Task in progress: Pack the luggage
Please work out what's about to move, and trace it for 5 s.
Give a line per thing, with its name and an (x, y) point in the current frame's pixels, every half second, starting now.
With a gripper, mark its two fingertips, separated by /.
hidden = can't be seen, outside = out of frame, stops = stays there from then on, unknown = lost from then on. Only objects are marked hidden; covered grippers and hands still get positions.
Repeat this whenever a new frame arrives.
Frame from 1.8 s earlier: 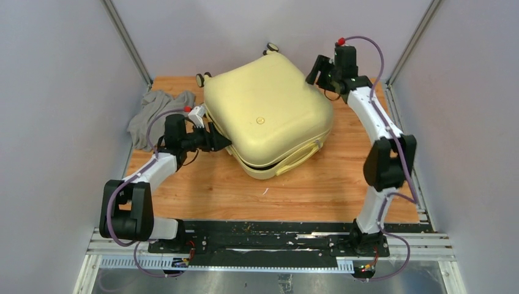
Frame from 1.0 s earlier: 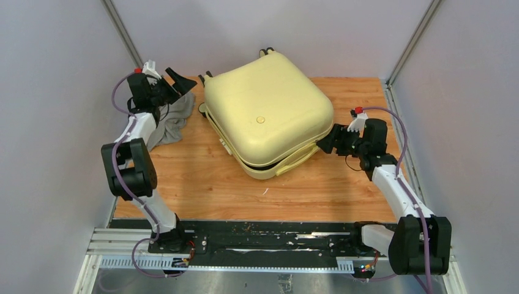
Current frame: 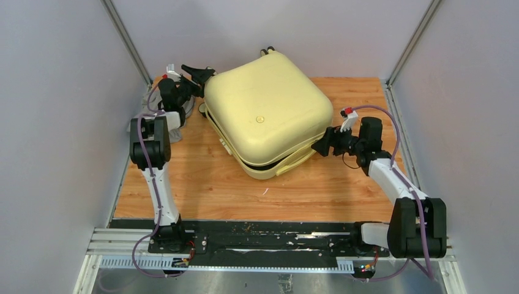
pale yellow hard-shell suitcase: (267, 113) (267, 113) (267, 113) (267, 113) (268, 112) (265, 118) (262, 123) (260, 125) (260, 119) (260, 113) (259, 113)
robot's left gripper: (212, 82)/(213, 70) (211, 77)/(212, 70) (211, 78)/(212, 70) (210, 74)/(211, 67) (210, 72)/(211, 65) (211, 71)/(212, 64) (210, 73)/(212, 66) (203, 77)/(206, 70) (194, 79)/(197, 72) (189, 88)/(193, 81) (187, 93)/(193, 88)
robot's right gripper: (312, 146)/(324, 142) (311, 145)/(319, 142) (313, 144)/(316, 142) (316, 144)/(316, 144) (315, 145)/(315, 145) (283, 166)/(283, 166) (258, 178)/(264, 173) (293, 175)/(303, 178) (304, 159)/(305, 160) (309, 134)/(320, 137) (299, 154)/(309, 150)

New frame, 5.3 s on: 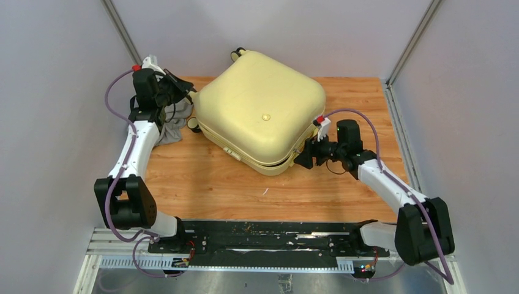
pale yellow hard-shell suitcase: (259, 112) (259, 112) (259, 112) (259, 112) (260, 112) (261, 111) (261, 111) (262, 110) (263, 110) (265, 115) (268, 120)
robot's left gripper: (191, 83)/(191, 83) (175, 81)/(193, 84) (181, 88)/(193, 105) (192, 90)/(196, 111) (194, 93)/(196, 105) (195, 93)/(199, 105) (195, 93)/(199, 104) (196, 92)/(200, 104) (195, 90)/(200, 102) (194, 96)/(200, 107) (196, 95)/(203, 105)
robot's right gripper: (294, 160)/(303, 153) (292, 156)/(299, 149) (293, 152)/(299, 147) (293, 154)/(299, 148) (294, 155)/(298, 149) (297, 155)/(301, 150) (301, 152)/(301, 152) (300, 151)/(302, 149) (301, 149)/(301, 149) (292, 168)/(292, 168) (298, 165)/(305, 163)

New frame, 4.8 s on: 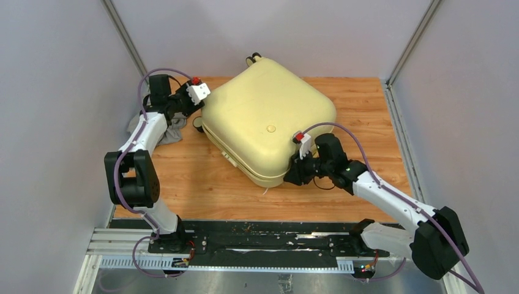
pale yellow hard-shell suitcase: (267, 120) (269, 120) (264, 119) (256, 113) (256, 112) (255, 111) (255, 111) (256, 113) (258, 118) stops
robot's left gripper: (195, 93)/(201, 104) (196, 95)/(203, 106) (191, 100)/(198, 111) (184, 110)/(192, 121) (182, 101)/(192, 110) (183, 101)/(192, 110) (183, 101)/(192, 110) (183, 101)/(192, 110) (184, 100)/(194, 108) (185, 100)/(195, 108) (186, 104)/(196, 112)
robot's right gripper: (284, 178)/(287, 176) (317, 158)/(326, 160) (317, 156)/(319, 156) (315, 120)/(323, 122) (307, 156)/(317, 154) (297, 153)/(302, 148) (300, 153)/(300, 153) (301, 151)/(301, 151) (293, 172)/(293, 172) (291, 176)/(294, 175) (304, 163)/(310, 163)

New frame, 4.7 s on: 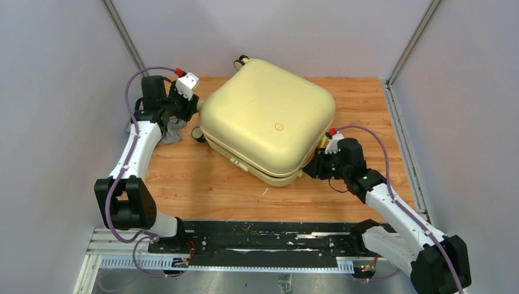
pale yellow hard-shell suitcase: (265, 121) (257, 119) (249, 118) stops
robot's left gripper: (186, 101)/(197, 108) (182, 105)/(192, 112) (171, 111)/(182, 119) (175, 112)/(185, 118) (174, 109)/(185, 116) (174, 109)/(185, 116) (180, 104)/(190, 109) (183, 108)/(193, 113) (181, 105)/(192, 110) (180, 105)/(191, 109) (180, 98)/(191, 103)
robot's right gripper: (304, 169)/(309, 168) (299, 166)/(306, 164) (299, 146)/(307, 143) (298, 156)/(305, 151) (298, 159)/(303, 156) (299, 159)/(299, 159) (304, 158)/(304, 158) (292, 173)/(292, 173) (307, 163)/(317, 158) (300, 160)/(306, 154) (299, 158)/(301, 154)

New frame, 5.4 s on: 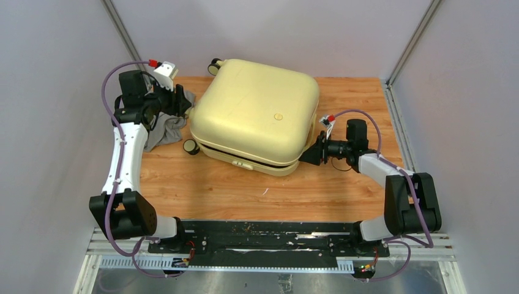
robot's left gripper: (180, 98)/(191, 103) (180, 99)/(191, 103) (179, 96)/(190, 100) (179, 96)/(191, 100) (178, 93)/(190, 97) (179, 93)/(190, 96) (181, 95)/(191, 98) (206, 107)/(209, 111) (233, 191)/(233, 192) (259, 183)/(259, 183) (267, 181)/(267, 181)
robot's right gripper: (298, 158)/(301, 155) (298, 157)/(298, 157) (299, 157)/(299, 157) (298, 158)/(302, 155) (296, 155)/(297, 154) (298, 154)/(298, 154) (290, 174)/(290, 174) (288, 177)/(288, 177) (291, 175)/(291, 175) (289, 177)/(289, 177) (278, 181)/(278, 181)

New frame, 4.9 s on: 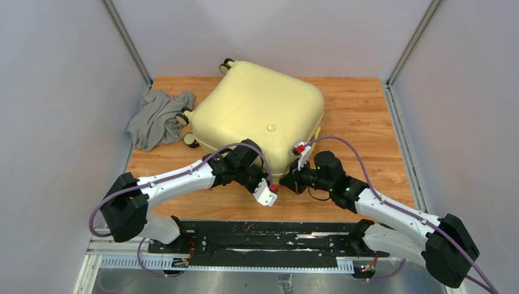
robot's left gripper: (267, 181)/(267, 181) (252, 151)/(245, 173) (186, 97)/(193, 121) (190, 96)/(193, 119) (196, 108)/(196, 121) (197, 115)/(199, 129) (195, 131)/(195, 131) (189, 119)/(194, 141) (192, 119)/(195, 134) stops
robot's right gripper: (279, 181)/(279, 181) (281, 174)/(281, 174) (279, 173)/(286, 169) (280, 174)/(287, 171) (286, 170)/(295, 168) (291, 166)/(302, 164) (293, 159)/(303, 156) (293, 159)/(303, 155) (294, 164)/(304, 160) stops

